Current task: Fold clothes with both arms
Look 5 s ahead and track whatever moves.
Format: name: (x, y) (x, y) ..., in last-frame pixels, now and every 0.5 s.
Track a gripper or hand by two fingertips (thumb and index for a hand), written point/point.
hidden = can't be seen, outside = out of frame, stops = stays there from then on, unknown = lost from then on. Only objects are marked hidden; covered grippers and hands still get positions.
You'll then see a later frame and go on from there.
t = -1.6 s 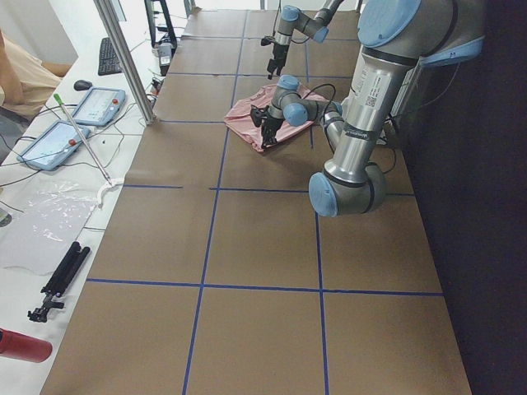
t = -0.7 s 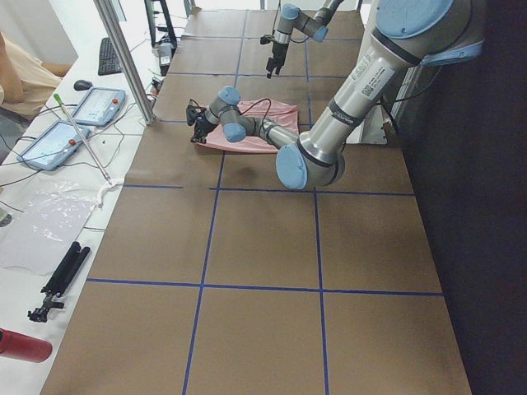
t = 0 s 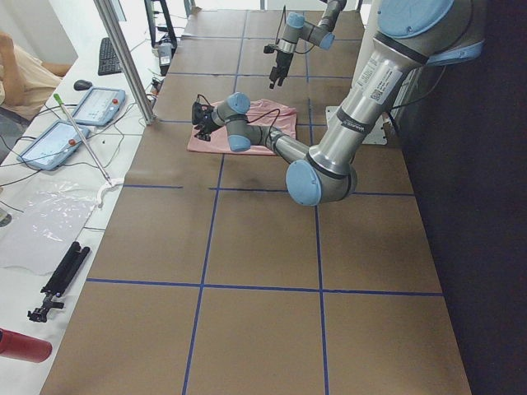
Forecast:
robot's left gripper: (196, 137)/(197, 130) (201, 135)/(201, 128) (203, 135)/(203, 128) (204, 135)/(203, 128) (206, 132)/(206, 125) (210, 132)/(210, 124) (213, 129)/(212, 121) (235, 127)/(233, 119) (266, 144)/(262, 135) (287, 149)/(282, 140) (296, 153)/(291, 145)
robot's right gripper: (272, 91)/(279, 88) (279, 107)/(287, 103) (279, 111)/(287, 106) (281, 111)/(289, 106) (285, 113)/(292, 108) (285, 111)/(287, 110) (286, 109)/(286, 108) (287, 105)/(287, 105) stops

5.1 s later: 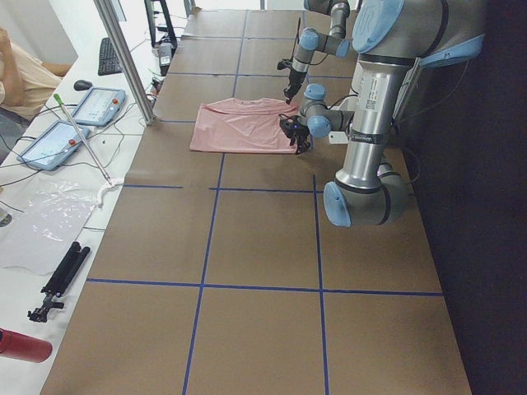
pink shirt: (246, 127) (246, 127) (247, 126) (251, 123) (252, 121) (244, 122) (239, 121) (235, 121) stops
human hand on the right: outside outside (1, 33)/(3, 28) (1, 33)/(4, 28) (1, 33)/(4, 28) (1, 33)/(4, 28) (1, 34)/(3, 29) (2, 35)/(3, 30) (6, 40)/(9, 35) (10, 44)/(14, 39) (14, 49)/(19, 43)
robot's left gripper: (297, 154)/(292, 146) (299, 155)/(295, 148) (298, 151)/(296, 148) (299, 138)/(299, 138) (301, 116)/(301, 115) (257, 118)/(257, 117) (227, 123)/(226, 123) (213, 135)/(213, 134) (198, 145)/(197, 137) (203, 128)/(202, 116) (216, 124)/(216, 124)
robot's right gripper: (288, 105)/(288, 105) (288, 104)/(288, 104) (288, 104)/(288, 104) (291, 101)/(291, 101) (296, 91)/(296, 91) (259, 90)/(259, 90) (237, 92)/(237, 92) (220, 98)/(221, 98) (200, 95)/(207, 92) (203, 91)/(213, 87) (219, 100)/(228, 96)

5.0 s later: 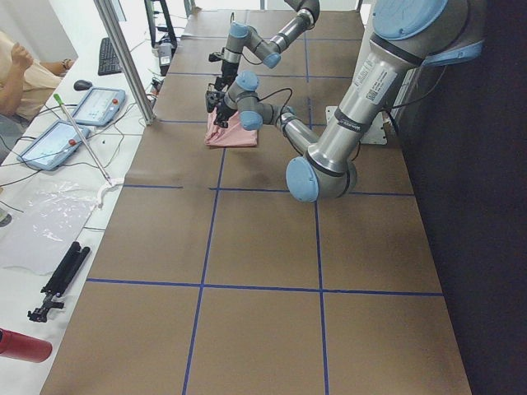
human hand on the right: (14, 49)/(19, 43) (31, 60)/(36, 59) (48, 72)/(52, 76) (58, 79)/(62, 85) stops
human hand on the left: (72, 62)/(76, 64) (45, 46)/(47, 45) (17, 31)/(17, 26) (1, 22)/(1, 15) stops
robot's left gripper: (216, 124)/(216, 124) (226, 125)/(226, 125) (226, 125)/(226, 125) (221, 132)/(221, 132) (216, 159)/(216, 159) (214, 200)/(221, 191) (227, 238)/(237, 214) (253, 260)/(257, 231) (245, 277)/(249, 248) (254, 272)/(258, 243) (252, 280)/(261, 253)
robot's right gripper: (218, 99)/(228, 96) (229, 112)/(233, 111) (226, 114)/(226, 114) (226, 90)/(226, 90) (230, 50)/(230, 50) (241, 22)/(242, 18) (251, 7)/(250, 0) stops

